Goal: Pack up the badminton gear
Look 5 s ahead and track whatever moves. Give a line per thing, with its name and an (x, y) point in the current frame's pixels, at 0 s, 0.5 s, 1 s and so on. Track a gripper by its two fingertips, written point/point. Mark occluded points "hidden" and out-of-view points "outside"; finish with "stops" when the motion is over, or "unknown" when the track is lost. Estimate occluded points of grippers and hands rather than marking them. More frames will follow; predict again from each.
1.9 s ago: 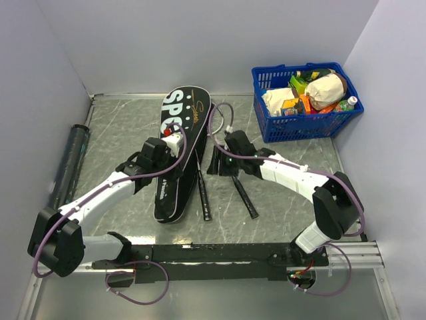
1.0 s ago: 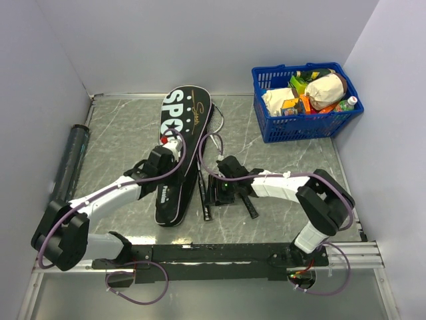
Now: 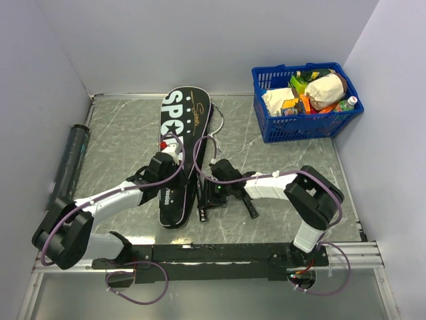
black SPORT racket bag: (182, 151) (179, 154) (176, 157) stops
badminton racket with black grip: (194, 155) (189, 158) (184, 159) (184, 159) (184, 159) hidden hidden hidden hidden hidden hidden
robot's left gripper: (189, 181)/(189, 181) (191, 183)/(191, 183) (189, 186)/(189, 186) (190, 187)/(190, 187) (190, 187)/(190, 187) (190, 187)/(190, 187) (192, 188)/(192, 188) (192, 190)/(192, 190) (189, 187)/(189, 187) (180, 184)/(180, 184) (178, 186)/(178, 186)
robot's right gripper: (199, 207)/(203, 207) (191, 203)/(195, 204) (183, 207)/(190, 208) (191, 206)/(198, 207) (192, 205)/(195, 205) (191, 207)/(193, 207) (184, 212)/(185, 212) (180, 217)/(181, 218) (190, 209)/(195, 209) (214, 173)/(226, 172) (222, 160)/(234, 159)

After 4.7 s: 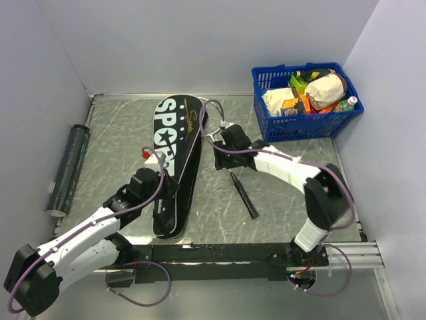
badminton racket with black grip: (222, 156) (222, 156) (223, 160) (227, 171) (230, 183) (236, 201) (234, 213) (220, 210) (202, 182) (192, 168) (193, 166)
robot's right gripper: (217, 166)/(229, 163) (222, 157)/(234, 155) (216, 153)/(225, 152) (222, 154)/(224, 154) (222, 166)/(223, 166) (237, 195)/(237, 195) (236, 210)/(236, 210) (217, 204)/(218, 204) (198, 177)/(199, 177) (191, 160)/(191, 160) (193, 167)/(201, 168)

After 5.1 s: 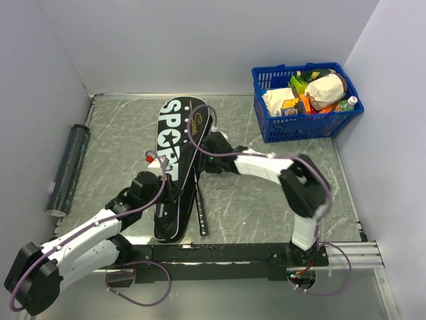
black SPORT racket bag: (180, 163) (180, 163) (180, 163) (180, 163) (180, 163) (180, 164) (179, 165) (179, 165) (181, 168) (183, 174) (184, 179)
robot's left gripper: (182, 191)/(182, 191) (182, 190)/(182, 190) (182, 189)/(182, 189) (182, 189)/(182, 189) (182, 189)/(182, 189) (182, 192)/(182, 192) (181, 193)/(181, 193) (181, 193)/(181, 193) (186, 202)/(186, 202) (194, 213)/(194, 213) (197, 218)/(197, 218)
robot's right gripper: (198, 169)/(206, 170) (209, 201)/(217, 201) (200, 212)/(207, 212) (196, 216)/(202, 216) (191, 218)/(196, 219) (180, 213)/(184, 213) (174, 214)/(180, 215) (186, 201)/(197, 201) (209, 164)/(221, 168) (210, 148)/(220, 154) (207, 144)/(207, 145)

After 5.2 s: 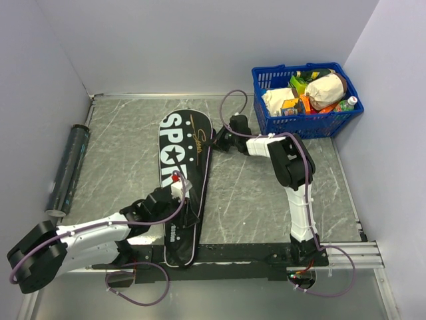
black SPORT racket bag: (185, 181) (191, 181) (197, 182) (201, 182) (199, 174) (191, 166) (188, 166) (187, 166) (189, 164) (202, 172) (217, 183)
robot's left gripper: (196, 218)/(199, 220) (219, 233)/(224, 239) (205, 229)/(212, 231) (197, 213)/(203, 213) (198, 199)/(204, 200) (190, 194)/(196, 194) (184, 199)/(191, 199) (185, 200)/(190, 200) (172, 198)/(179, 197) (171, 198)/(173, 198) (197, 199)/(200, 199)
robot's right gripper: (207, 145)/(207, 145) (217, 146)/(217, 146) (226, 153)/(226, 153) (239, 163)/(240, 164) (248, 178)/(250, 180) (244, 167)/(251, 174) (227, 142)/(233, 150) (226, 139)/(226, 139) (232, 153)/(232, 153) (247, 180)/(247, 180) (262, 189)/(263, 190)

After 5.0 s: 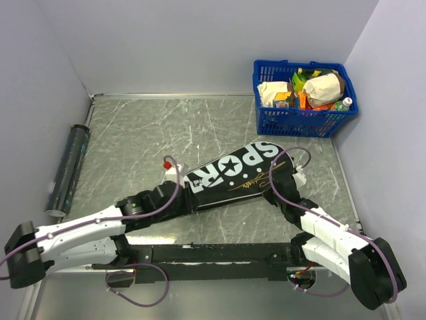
black SPORT racket bag: (217, 183) (217, 183) (217, 183) (217, 183) (217, 185) (216, 188) (216, 191) (216, 191) (215, 192) (215, 194) (215, 196)
robot's left gripper: (196, 201)/(200, 201) (193, 192)/(197, 193) (194, 184)/(197, 184) (194, 187)/(197, 188) (205, 199)/(216, 207) (208, 196)/(224, 211) (211, 200)/(216, 206) (215, 203)/(216, 204) (210, 198)/(210, 198) (207, 198)/(207, 199) (208, 201)/(208, 201)
robot's right gripper: (262, 189)/(262, 189) (267, 186)/(278, 194) (274, 189)/(284, 198) (261, 190)/(269, 199) (263, 187)/(263, 187) (263, 167)/(263, 167) (263, 173)/(263, 173) (265, 172)/(265, 172) (266, 165)/(275, 169) (274, 173)/(276, 174) (272, 170)/(275, 171)

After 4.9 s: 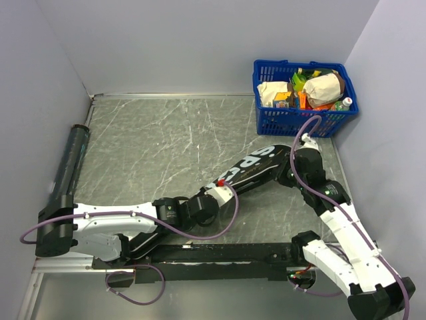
black SPORT racket bag: (215, 196) (215, 197) (214, 197) (214, 197) (213, 197) (211, 196) (209, 196) (220, 194) (230, 192) stops
robot's left gripper: (208, 200)/(208, 200) (208, 201)/(209, 201) (209, 202)/(210, 203) (210, 203)/(210, 204) (209, 203)/(210, 204) (208, 200)/(208, 201) (206, 200)/(207, 201) (210, 199)/(215, 206) (201, 207)/(204, 211) (206, 213)/(209, 216) (207, 212)/(210, 215)
robot's right gripper: (273, 171)/(275, 172) (269, 171)/(273, 172) (270, 170)/(276, 172) (271, 170)/(272, 170) (267, 172)/(267, 172) (235, 186)/(235, 186) (220, 192)/(220, 192) (247, 199)/(247, 199) (257, 202)/(257, 203) (254, 206)/(254, 206) (230, 216)/(230, 216)

